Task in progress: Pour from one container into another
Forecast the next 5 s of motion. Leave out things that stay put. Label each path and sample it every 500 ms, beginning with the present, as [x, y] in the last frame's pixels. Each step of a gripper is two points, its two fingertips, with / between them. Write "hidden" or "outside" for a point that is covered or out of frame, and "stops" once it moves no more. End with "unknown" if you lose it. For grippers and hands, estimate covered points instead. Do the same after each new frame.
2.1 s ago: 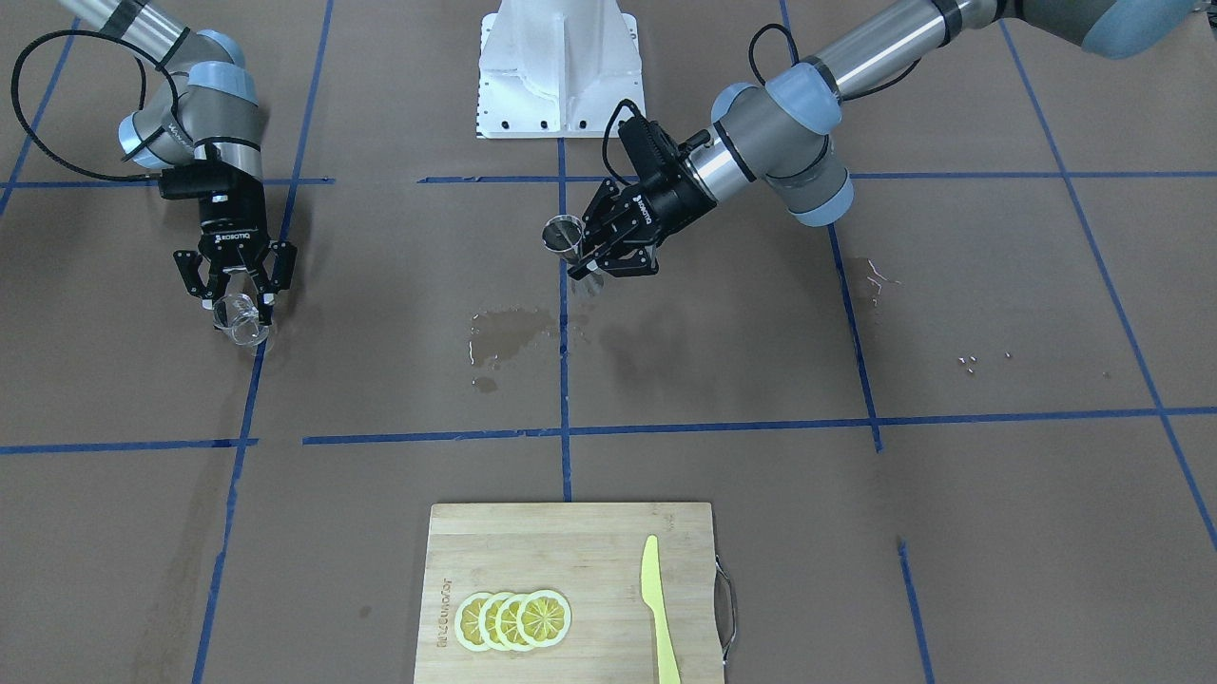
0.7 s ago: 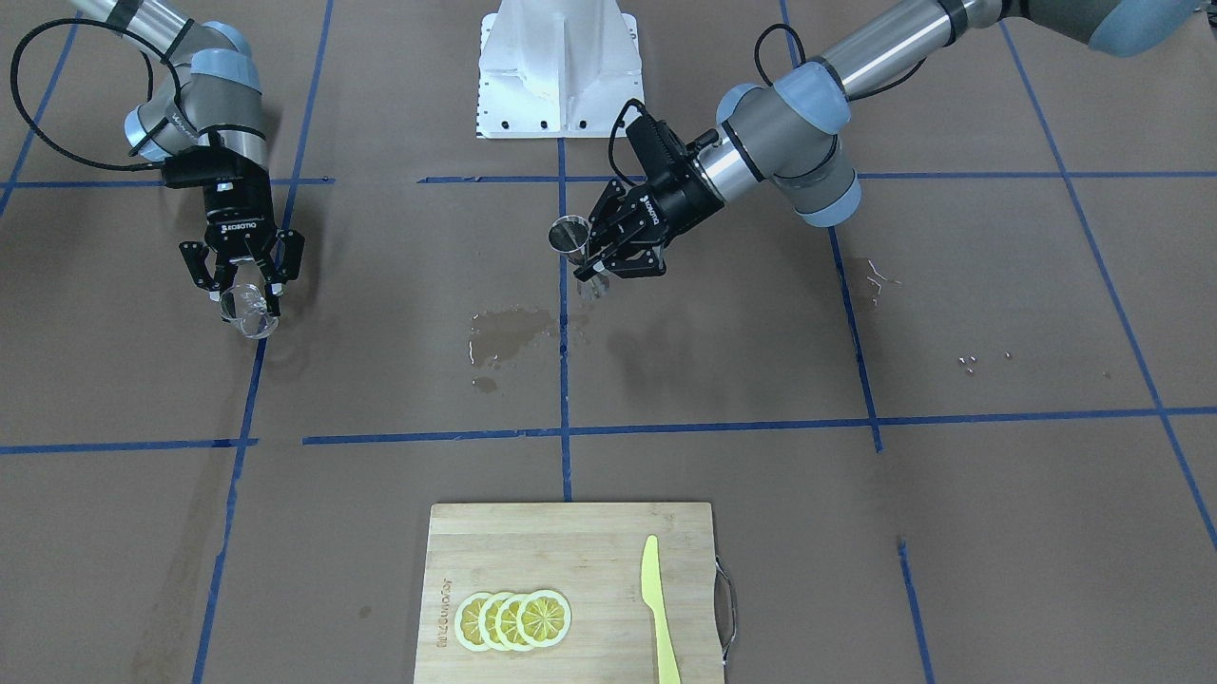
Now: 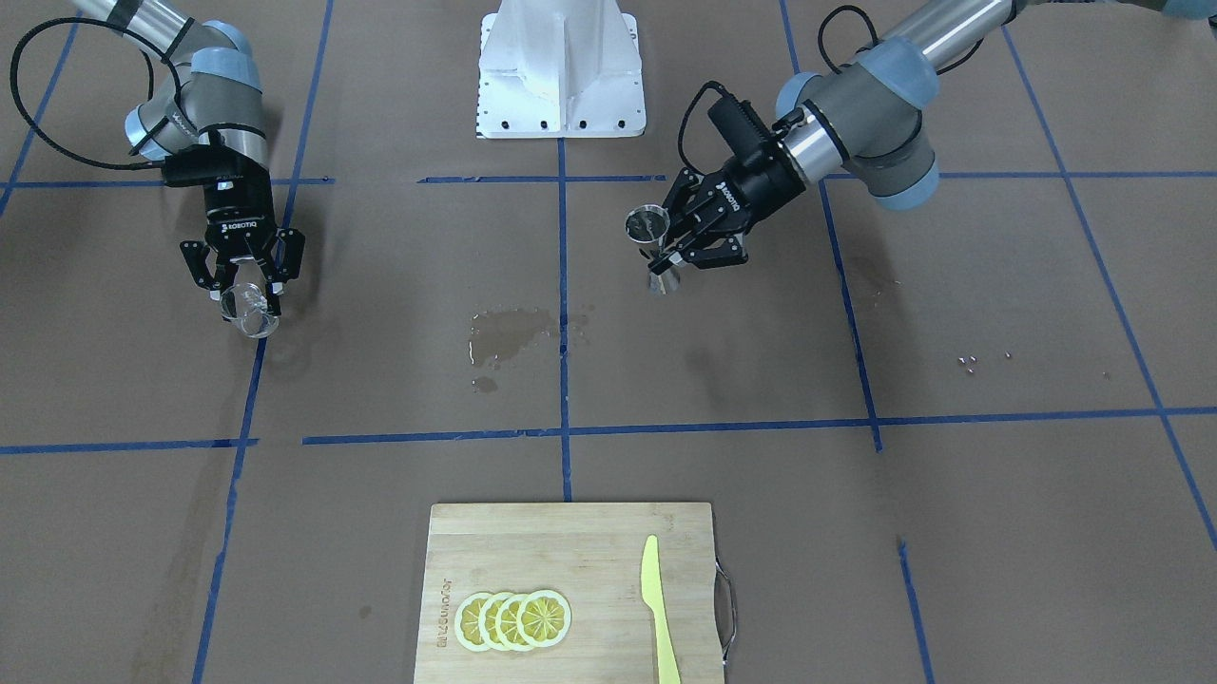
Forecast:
steel jigger: [654, 249] [772, 243] [866, 239] [911, 238] [957, 238] [965, 240] [947, 240] [929, 239] [911, 244] [892, 248] [880, 251]
robot's left gripper: [646, 272]/[639, 259] [765, 275]/[756, 263] [869, 255]/[857, 243] [962, 253]/[946, 243] [989, 257]/[972, 249] [960, 263]/[944, 256] [941, 262]/[926, 256] [912, 263]/[898, 257] [898, 270]/[884, 265] [889, 270]/[875, 265] [877, 268]/[863, 263]

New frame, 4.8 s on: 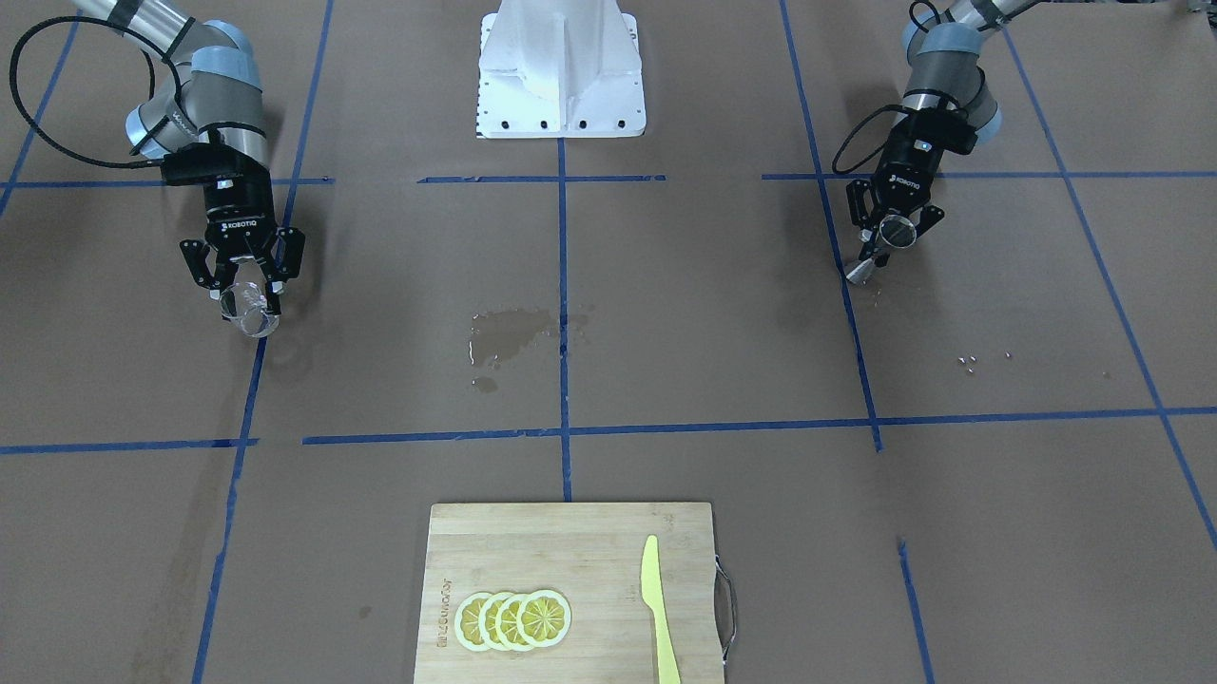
robot's left gripper: [879, 268]/[865, 263] [877, 269]/[863, 264] [877, 270]/[863, 265] [879, 269]/[865, 265] [887, 271]/[861, 262] [902, 267]/[849, 249] [914, 259]/[852, 238] [931, 246]/[868, 222] [943, 223]/[877, 193] [999, 247]/[931, 212] [1123, 276]/[1046, 238]

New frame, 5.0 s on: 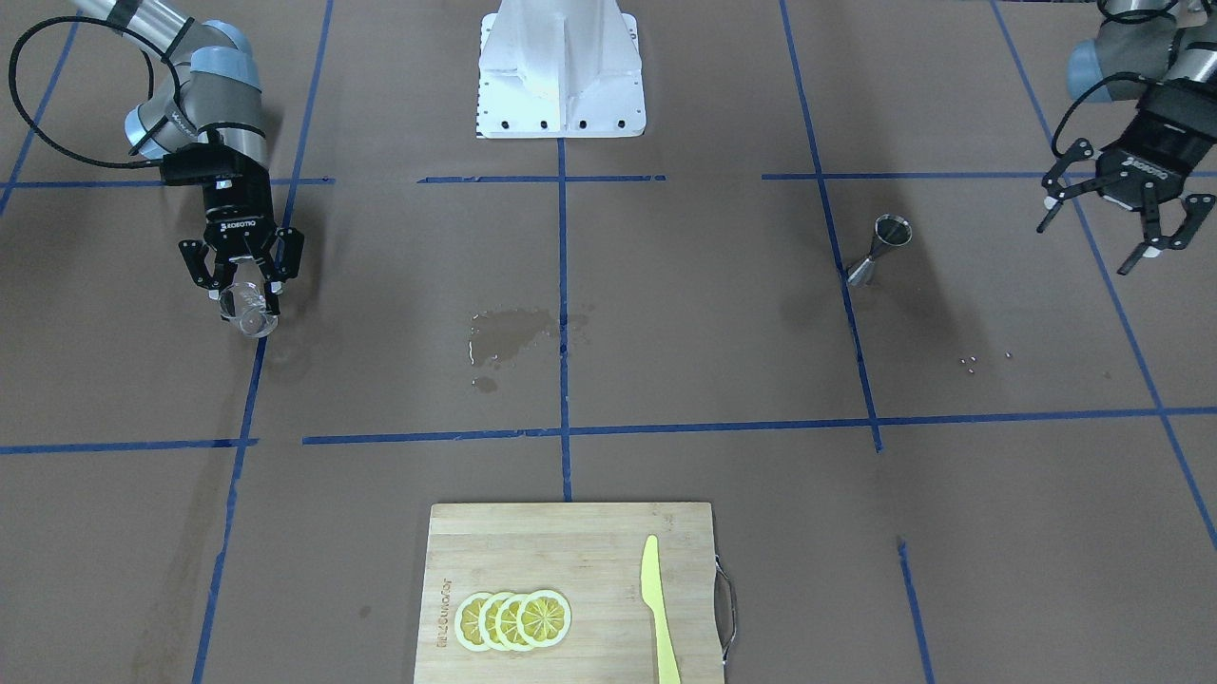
small clear glass cup: [251, 310] [251, 310] [251, 310] [248, 310] [245, 310] [239, 310] [224, 310] stops
robot's left gripper: [1115, 275]/[1039, 237] [1205, 290]/[1124, 258] outside outside outside stops
robot's right gripper: [271, 312]/[232, 317] [271, 312]/[232, 318] [271, 313]/[232, 318] [271, 312]/[232, 318] [271, 312]/[231, 317] [255, 312]/[216, 317] [244, 313]/[205, 317] [250, 311]/[212, 316] [256, 309]/[218, 314] [259, 308]/[219, 313] [275, 298]/[206, 307]

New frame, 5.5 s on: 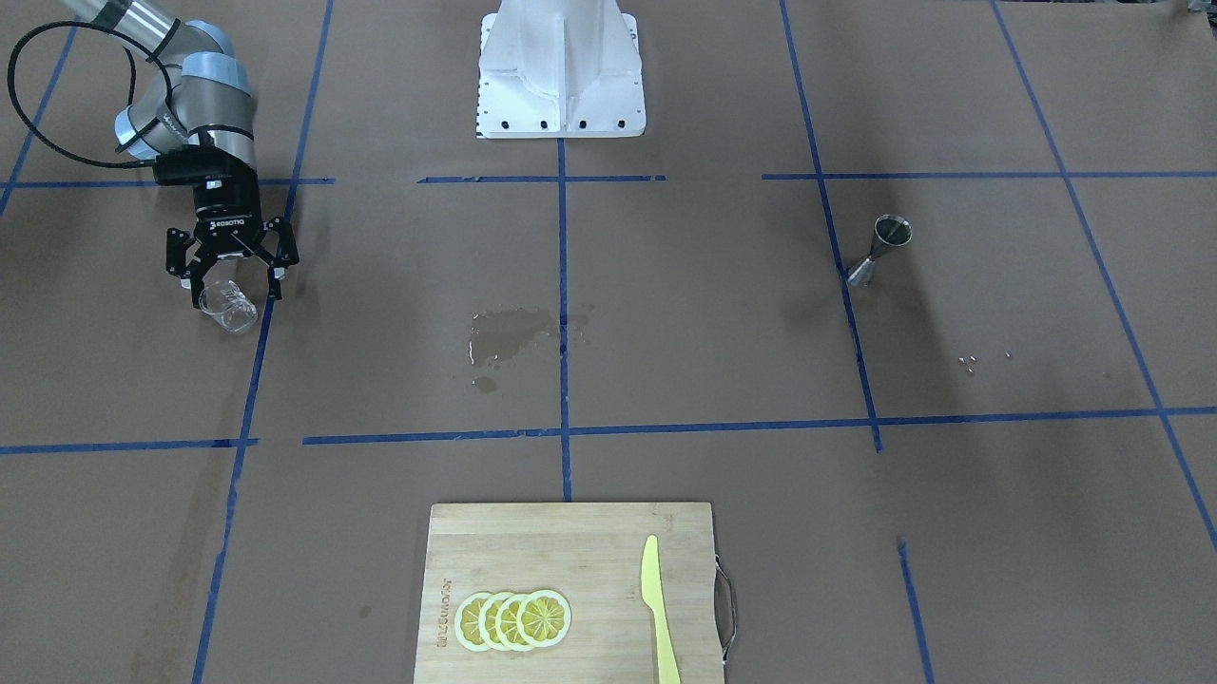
robot's right gripper: [274, 298]/[204, 306] [246, 298]/[172, 306] [214, 305]/[135, 316] [175, 334]/[90, 342] [24, 299]/outside outside outside outside outside stops

